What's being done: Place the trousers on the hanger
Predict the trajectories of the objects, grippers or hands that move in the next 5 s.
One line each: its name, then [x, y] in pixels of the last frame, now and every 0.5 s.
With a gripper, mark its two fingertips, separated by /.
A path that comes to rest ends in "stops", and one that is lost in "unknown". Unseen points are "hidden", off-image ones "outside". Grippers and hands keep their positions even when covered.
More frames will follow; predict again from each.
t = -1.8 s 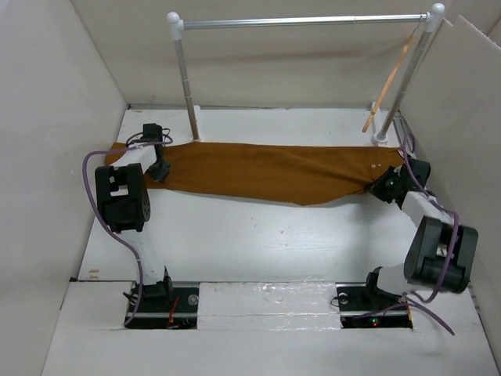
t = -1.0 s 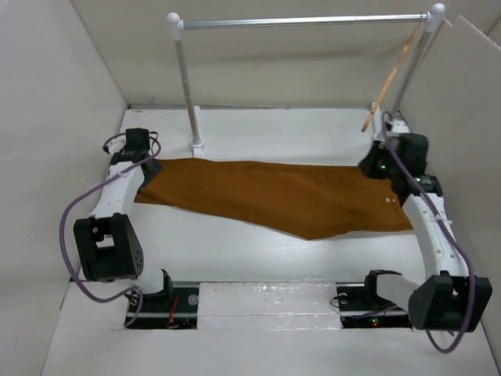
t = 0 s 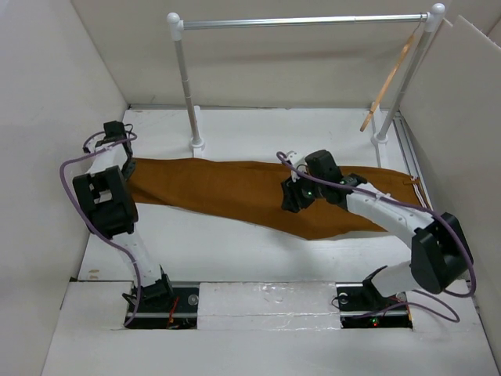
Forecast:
brown trousers: [279, 195] [276, 195] [276, 195] [276, 195] [263, 197] [262, 197] [272, 198] [296, 194] [252, 188] [228, 187] [294, 179]
wooden hanger: [390, 78] [389, 78] [388, 78] [388, 78] [368, 76] [379, 77] [368, 72] [375, 74] [373, 72] [382, 72] [398, 72]
white and silver clothes rack: [300, 78] [300, 78] [300, 78] [300, 78] [283, 81] stops
robot's left gripper: [125, 179]/[127, 178] [99, 190]/[114, 172] [151, 162]/[156, 158] [204, 178]/[207, 176] [199, 179]/[204, 176] [226, 190]/[231, 188] [248, 202]/[254, 202] [279, 221]/[283, 222] [185, 110]/[190, 107] [162, 141]/[167, 138] [260, 188]/[265, 187]
robot's right gripper: [282, 207]/[289, 201] [279, 210]/[285, 204] [312, 186]/[312, 186] [379, 194]/[394, 199] [396, 209]/[413, 222] [383, 212]/[394, 229] [416, 198]/[417, 200] [419, 153]/[421, 154] [285, 131]/[287, 131] [224, 149]/[226, 148] [416, 135]/[418, 136]

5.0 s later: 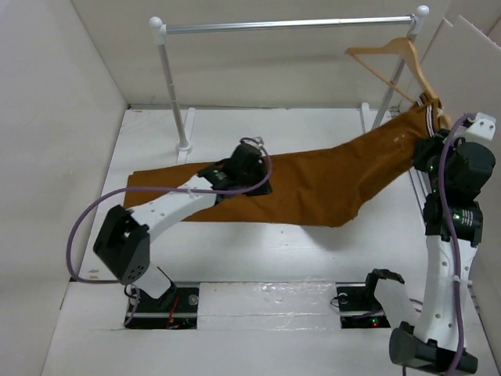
brown trousers: [297, 179] [288, 204] [301, 184] [263, 188] [222, 200] stops
wooden hanger: [399, 72] [380, 74] [387, 69] [391, 72] [384, 69] [386, 69] [386, 69] [385, 68] [385, 68] [387, 69] [373, 71]
robot's left gripper: [266, 190]/[270, 189] [290, 217]/[295, 218] [314, 217]/[318, 218] [182, 114]/[187, 111] [133, 120]/[144, 111] [174, 194]/[180, 189] [170, 205]/[174, 201] [188, 144]/[190, 143] [290, 165]/[292, 165] [287, 169]/[291, 169] [282, 168]/[290, 169]
robot's right gripper: [420, 140]/[422, 141] [415, 170]/[417, 170] [403, 121]/[405, 121] [275, 114]/[277, 114] [173, 188]/[186, 177] [274, 190]/[274, 190] [299, 220]/[299, 220] [326, 121]/[326, 121] [413, 68]/[440, 59] [401, 96]/[418, 90] [381, 100]/[382, 99]

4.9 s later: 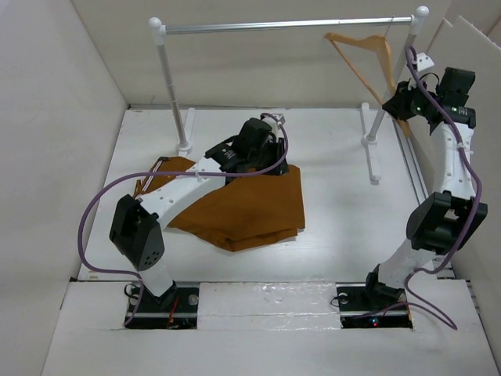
wooden hanger: [375, 70] [364, 76] [348, 107] [337, 139] [330, 152] [315, 170] [292, 191] [296, 205] stops
robot's left gripper: [283, 169]/[289, 170] [291, 137]/[306, 138] [313, 120]/[329, 119] [319, 121]/[337, 118] [325, 130]/[334, 128] [313, 155]/[321, 152] [296, 174]/[303, 172] [298, 189]/[305, 187] [297, 195]/[303, 191] [289, 195]/[295, 190] [289, 197]/[294, 192]
robot's right gripper: [384, 105]/[385, 104] [376, 95]/[378, 94] [355, 136]/[357, 135] [343, 162]/[345, 161] [336, 172]/[338, 171] [322, 194]/[340, 184] [311, 204]/[324, 191] [313, 199]/[313, 199] [310, 198]/[310, 198] [303, 198]/[308, 196] [296, 193]/[303, 190]

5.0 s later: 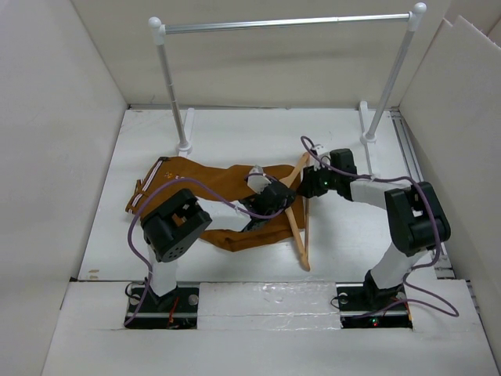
brown trousers: [223, 204] [222, 205] [254, 204] [273, 200] [274, 195] [274, 195] [269, 183] [266, 171] [263, 169] [266, 166] [285, 159]
wooden hanger: [296, 207] [295, 207] [285, 205] [272, 205] [267, 206] [266, 205] [267, 185] [271, 164] [272, 160] [274, 154] [294, 144]
robot's left gripper: [289, 197]/[295, 192] [287, 197]/[293, 192] [278, 194]/[284, 189] [260, 190]/[267, 187] [263, 190]/[271, 190] [258, 188]/[267, 187] [263, 160]/[272, 158] [267, 131]/[277, 129] [271, 138]/[281, 136] [272, 129]/[286, 128] [244, 73]/[264, 69]
robot's right gripper: [297, 192]/[303, 189] [292, 197]/[292, 197] [332, 180]/[332, 180] [348, 183]/[348, 183] [342, 162]/[342, 162] [343, 174]/[351, 174] [301, 179]/[315, 170] [266, 173]/[278, 165] [257, 171]/[260, 168] [259, 162]/[261, 161] [278, 144]/[280, 144]

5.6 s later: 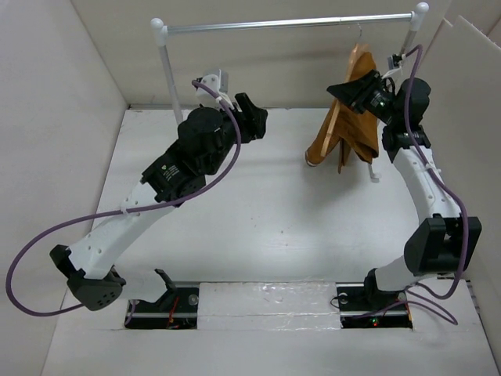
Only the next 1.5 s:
wooden hanger: [341, 98] [355, 82] [360, 78] [359, 78]
robot's left gripper: [245, 112]/[265, 110] [256, 135]/[274, 134] [258, 146]/[276, 145] [264, 150]/[283, 149]
robot's right gripper: [328, 87]/[330, 89] [346, 68]/[346, 71] [350, 64]/[351, 67] [357, 64]/[366, 75]

